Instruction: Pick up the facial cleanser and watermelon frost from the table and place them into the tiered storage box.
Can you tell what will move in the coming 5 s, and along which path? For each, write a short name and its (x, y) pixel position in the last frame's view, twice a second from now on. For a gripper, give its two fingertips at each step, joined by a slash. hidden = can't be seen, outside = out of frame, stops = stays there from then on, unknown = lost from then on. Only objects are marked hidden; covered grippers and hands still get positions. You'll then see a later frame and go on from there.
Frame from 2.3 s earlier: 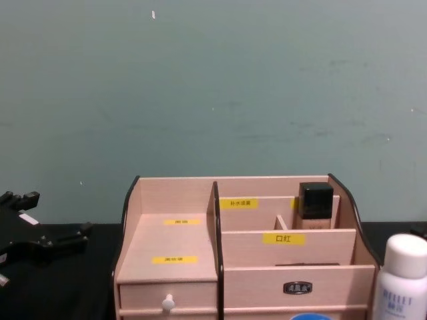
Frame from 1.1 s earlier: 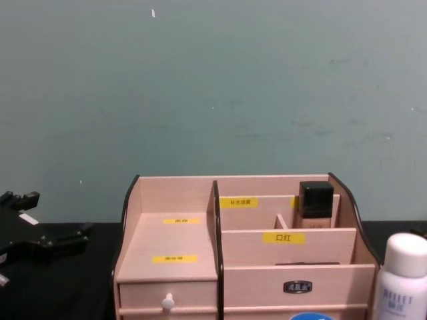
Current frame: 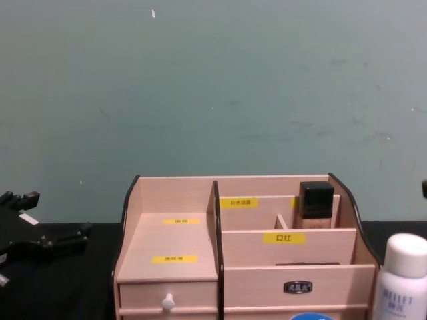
white spray bottle: (399, 308) (399, 308) (399, 308) (399, 308) (399, 308) (399, 308) (399, 308) (399, 308) (399, 308) (400, 297) (395, 245)
robot's right gripper: outside (425, 151)/outside (402, 229)/outside (401, 298)/outside (383, 311)/(426, 274) (366, 305)/(409, 270) (364, 302)/(407, 266) (370, 295)/(400, 271) (372, 293)/(399, 272) (373, 292)/(399, 271) (370, 235)/(397, 214)

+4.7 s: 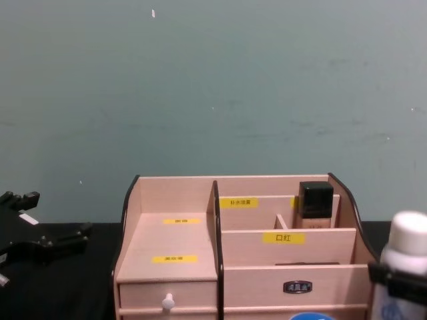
white spray bottle: (402, 287) (369, 209) (318, 160) (281, 152) (273, 149) (266, 157) (260, 166) (258, 175) (258, 190) (258, 201) (252, 207)
robot's right gripper: (375, 275)/(402, 254) (347, 183)/(374, 163) (276, 138)/(303, 120) (245, 133)/(272, 117) (250, 132)/(275, 117) (243, 143)/(267, 128) (236, 150)/(261, 135) (235, 159)/(260, 145) (236, 174)/(260, 160) (235, 187)/(258, 172) (231, 190)/(263, 169)

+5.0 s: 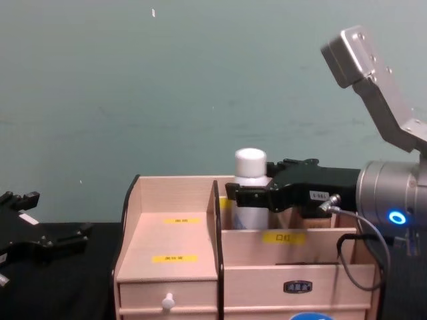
robot's right gripper: (231, 190)/(263, 169) (231, 183)/(270, 157) (253, 186)/(294, 152) (282, 263)/(328, 220) outside/(348, 299) outside/(361, 310) outside/(352, 318) outside/(337, 318) outside/(330, 318) stops

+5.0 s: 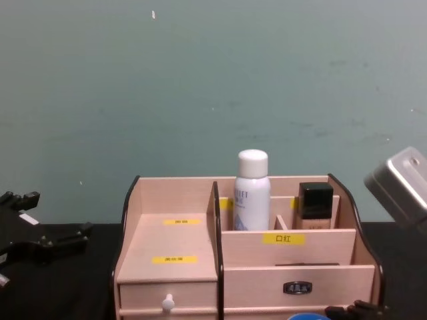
clear jar with blue lid: (307, 319) (307, 319) (305, 319) (303, 319) (257, 290) (200, 243) (182, 224) (185, 223) (184, 225) (182, 228) (181, 232)
robot's right gripper: outside/(331, 316) outside/(326, 319) outside outside/(322, 304) (242, 290)/(278, 257) (172, 227)/(210, 199) (159, 215)/(195, 190) (163, 215)/(198, 192) (163, 218)/(197, 195) (162, 220)/(196, 197) (159, 222)/(199, 194)

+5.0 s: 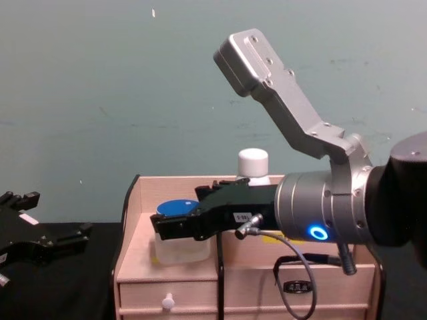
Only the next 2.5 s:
robot's right gripper: (159, 222)/(199, 194) (166, 193)/(214, 162) (265, 106)/(319, 75) (383, 119)/outside (416, 180)/outside (411, 192)/outside

